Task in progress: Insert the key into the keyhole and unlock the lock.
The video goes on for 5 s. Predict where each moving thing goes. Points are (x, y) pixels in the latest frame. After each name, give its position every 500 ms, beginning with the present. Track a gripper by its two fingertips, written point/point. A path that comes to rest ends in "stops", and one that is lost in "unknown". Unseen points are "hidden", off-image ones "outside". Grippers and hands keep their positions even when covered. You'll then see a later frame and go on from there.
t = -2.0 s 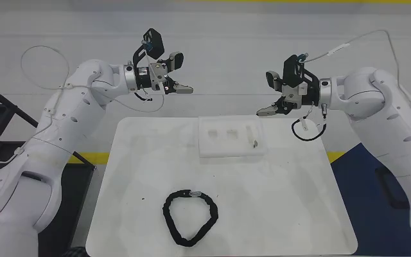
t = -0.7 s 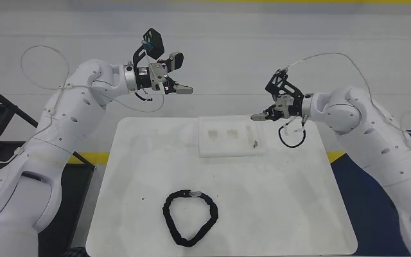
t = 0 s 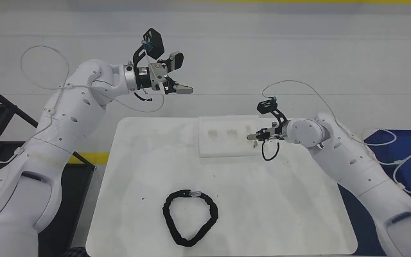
robot's right gripper: (246, 139)/(272, 130) (240, 141)/(264, 138) (239, 142)/(263, 140) (238, 147)/(262, 144) (241, 148)/(263, 138) (242, 148)/(261, 139) (246, 146)/(258, 141) (249, 146)/(257, 143) (253, 146)/(255, 146) (254, 145)/(254, 145) (252, 140)/(253, 139)

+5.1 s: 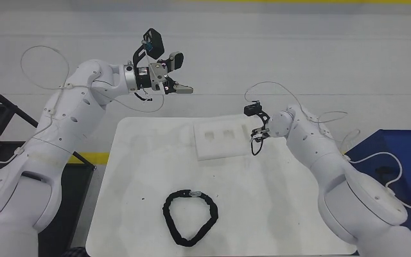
small metal key: (252, 139) (244, 137) (240, 139) (247, 139) (258, 135) stops
robot's left gripper: (182, 57)/(193, 92) (182, 57)/(193, 92) (182, 57)/(193, 92) (182, 57)/(193, 92) (182, 57)/(193, 92) (182, 57)/(193, 92) (188, 62)/(197, 99) (202, 91)/(206, 129) (206, 112)/(205, 151) (204, 132)/(197, 169) (204, 133)/(197, 170)
robot's right gripper: (251, 138)/(252, 138) (244, 136)/(244, 136) (240, 139)/(241, 138) (247, 139)/(247, 139) (258, 134)/(259, 134) stops

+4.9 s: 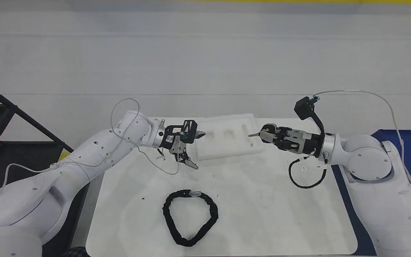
small metal key: (258, 135) (258, 135) (258, 135) (258, 135) (258, 135) (258, 135) (258, 135) (257, 138) (256, 143) (258, 145) (263, 145)
black chain lock: (190, 217) (190, 217) (190, 217) (190, 217) (190, 217) (190, 217) (192, 214) (197, 203) (206, 182) (217, 168) (226, 160)
robot's left gripper: (204, 133)/(197, 170) (203, 140)/(197, 176) (198, 163)/(190, 200) (197, 175)/(186, 211) (198, 186)/(191, 206) (197, 192)/(195, 198) (200, 186)/(200, 187) (206, 182)/(206, 183) (211, 164)/(211, 165) (227, 155)/(227, 157) (234, 149)/(234, 150)
robot's right gripper: (258, 134)/(259, 134) (258, 134)/(259, 134) (258, 134)/(259, 134) (258, 134)/(259, 134) (258, 134)/(259, 134) (258, 134)/(259, 134) (258, 134)/(259, 134) (257, 136)/(258, 135) (256, 142)/(257, 142) (257, 147)/(257, 146) (263, 144)/(264, 144)

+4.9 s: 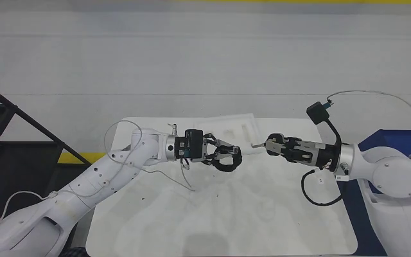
black chain lock: (227, 159) (223, 165) (230, 159) (236, 159) (238, 158) stops
robot's left gripper: (234, 149)/(234, 150) (235, 148)/(235, 149) (240, 143)/(240, 145) (247, 145)/(247, 146) stops
robot's right gripper: (263, 144)/(264, 144) (263, 144)/(264, 144) (257, 149)/(258, 148) (259, 146)/(260, 145) (256, 146)/(257, 145) (257, 144)/(258, 143) (256, 143)/(257, 143) stops

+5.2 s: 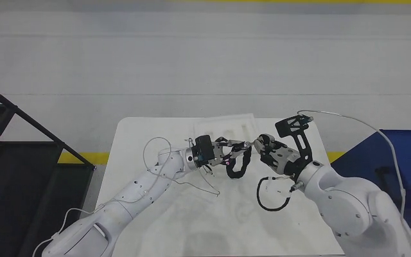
black chain lock: (238, 160) (238, 160) (238, 159) (238, 159) (238, 159) (237, 160) (235, 161) (233, 166) (232, 168) stops
robot's left gripper: (246, 144)/(246, 146) (246, 144)/(247, 145) (247, 143)/(247, 145) (247, 143)/(247, 145) (247, 144)/(247, 145) (247, 144)/(248, 145) (246, 143)/(246, 145) (242, 151)/(242, 153) stops
robot's right gripper: (254, 142)/(255, 141) (255, 141)/(256, 140) (254, 141)/(255, 141) (252, 142)/(253, 141) (251, 143)/(252, 143) (249, 144)/(253, 143) (241, 161)/(273, 132) (254, 180)/(272, 137) (253, 188)/(264, 143) (251, 189)/(259, 142) (251, 191)/(257, 143)

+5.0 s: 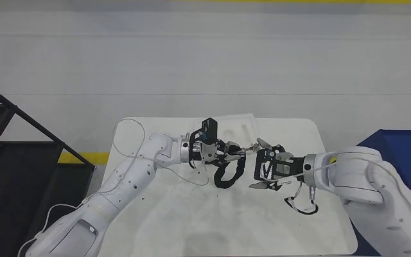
small metal key: (253, 148) (253, 150) (252, 152) (252, 154) (251, 155) (251, 155) (251, 154) (248, 155) (233, 165) (225, 174) (226, 176)
black chain lock: (230, 168) (230, 168) (229, 169) (229, 170) (229, 171) (229, 172) (230, 173) (233, 178) (224, 182) stops
robot's left gripper: (242, 152)/(242, 154) (243, 153)/(244, 154) (242, 154)/(242, 155) (242, 156)/(242, 157) (242, 157)/(242, 158) (242, 158)/(242, 160) (242, 159)/(242, 161) (239, 158)/(239, 159) (223, 167)/(223, 168) (218, 175)/(218, 177) (220, 142)/(222, 174)
robot's right gripper: (251, 191)/(257, 143) (248, 192)/(253, 144) (256, 184)/(257, 134) (251, 168)/(251, 146) (250, 161)/(251, 150) (249, 158)/(250, 149) (248, 155)/(248, 153) (246, 166)/(251, 147) (252, 179)/(266, 135) (251, 178)/(262, 136) (251, 172)/(260, 131)

